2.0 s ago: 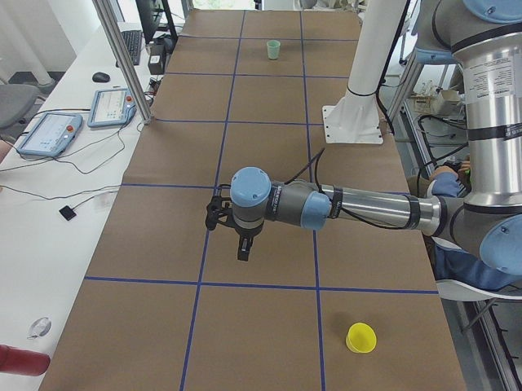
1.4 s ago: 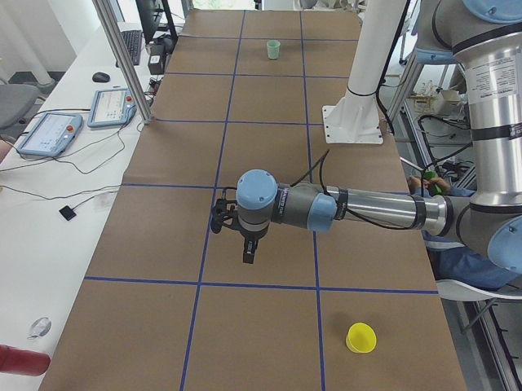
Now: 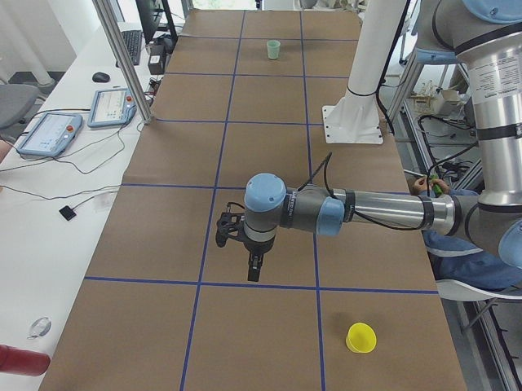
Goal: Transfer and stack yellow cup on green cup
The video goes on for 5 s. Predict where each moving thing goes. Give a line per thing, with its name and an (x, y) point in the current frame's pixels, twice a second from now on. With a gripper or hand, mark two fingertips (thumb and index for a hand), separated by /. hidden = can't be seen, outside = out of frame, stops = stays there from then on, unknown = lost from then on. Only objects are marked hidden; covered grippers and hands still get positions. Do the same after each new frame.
hand on the left: (425, 180)/(422, 178) (439, 185)/(434, 184) outside outside outside outside outside outside outside outside outside
hand on the right: (436, 181)/(429, 184) (446, 185)/(440, 185) outside outside outside outside outside outside outside outside outside
robot's left gripper: (254, 277)/(259, 249) (257, 277)/(261, 249) (263, 276)/(259, 248) (266, 269)/(257, 245) (272, 271)/(253, 254) (299, 299)/(272, 290) (337, 320)/(306, 320) (357, 307)/(329, 311) (363, 317)/(335, 321) (364, 319)/(336, 323) (366, 331)/(338, 335)
robot's right gripper: (258, 10)/(260, 3) (258, 11)/(261, 4) (259, 11)/(261, 5) (259, 13)/(262, 6) (260, 19)/(262, 12) (260, 21)/(260, 15) (261, 24)/(261, 18) stops

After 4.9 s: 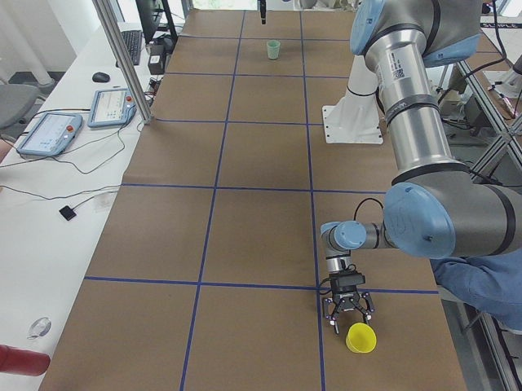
yellow cup: (360, 338) (360, 340) (360, 343) (362, 357) (365, 372) (343, 362) (285, 316) (226, 270) (203, 200) (206, 141) (227, 121)
robot's left gripper: (366, 329)/(338, 333) (368, 336)/(339, 340) (371, 342)/(343, 346) (372, 349)/(348, 352) (382, 378)/(358, 380) outside/(348, 389) (324, 368)/(304, 358) (232, 298)/(222, 286) (194, 209)/(197, 198) (204, 144)/(212, 135) (238, 117)/(249, 110)
robot's right gripper: (263, 26)/(263, 19) (264, 25)/(264, 19) (264, 25)/(264, 19) (265, 26)/(265, 19) (265, 26)/(265, 19) (264, 26)/(264, 20) (264, 28)/(263, 22) (262, 30)/(261, 25) (255, 32)/(253, 27) (248, 37)/(248, 33) (247, 45)/(246, 41)

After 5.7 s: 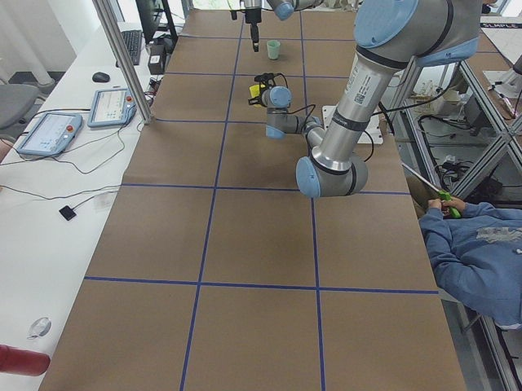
yellow cup: (257, 93) (267, 84) (272, 80) (273, 78) (275, 77) (274, 77) (274, 77) (273, 76) (273, 73) (273, 69) (267, 56)
robot's left gripper: (255, 100)/(267, 98) (264, 90)/(277, 88) (271, 87)/(284, 85) (271, 84)/(284, 82) (270, 83)/(283, 81) (269, 84)/(282, 82) (269, 85)/(281, 83) (268, 85)/(280, 83) (270, 84)/(282, 81) (272, 83)/(279, 82) (272, 82)/(277, 81)
robot's right gripper: (258, 54)/(256, 52) (265, 62)/(262, 60) (268, 66)/(265, 64) (273, 71)/(270, 69) (277, 75)/(273, 72) (276, 78)/(274, 75) (276, 78)/(274, 77) (275, 78)/(274, 77) (274, 73)/(274, 72) (271, 66)/(271, 66) (259, 50)/(259, 50)

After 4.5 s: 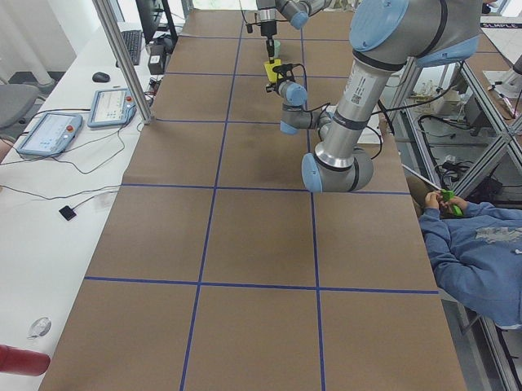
yellow cup: (273, 70) (267, 57) (262, 43) (256, 30) (266, 30) (269, 33) (271, 35) (272, 37) (272, 37) (273, 41) (273, 46)
robot's left gripper: (272, 83)/(280, 82) (272, 82)/(277, 81) (260, 85)/(267, 83) (236, 97)/(253, 93) (221, 109)/(237, 105) (220, 111)/(237, 106) (220, 114)/(237, 109) (221, 117)/(237, 112) (221, 119)/(238, 114) (210, 144)/(226, 138) (180, 201)/(195, 190)
robot's right gripper: (272, 66)/(272, 66) (261, 52)/(261, 52) (252, 31)/(252, 31) (259, 26)/(259, 26) (266, 27)/(266, 27) (272, 29)/(272, 28) (273, 31)/(273, 31) (272, 33)/(272, 32) (272, 34)/(272, 32) (269, 33)/(270, 27) (258, 27)/(260, 21)

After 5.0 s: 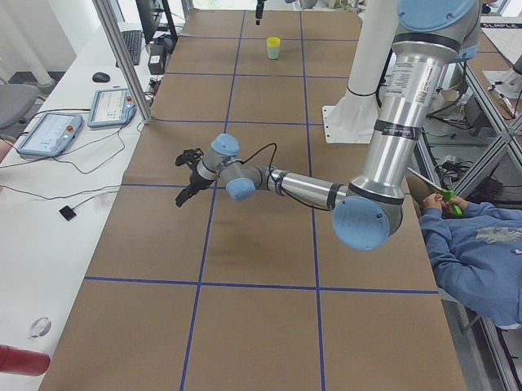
robot's left gripper: (180, 201)/(195, 191) (180, 231)/(191, 211) (201, 245)/(207, 218) (202, 262)/(204, 232) (220, 273)/(223, 245) (226, 265)/(229, 237) (226, 260)/(230, 232) stops
robot's right gripper: (258, 27)/(260, 21) (249, 22)/(252, 17) (250, 21)/(252, 15) stops

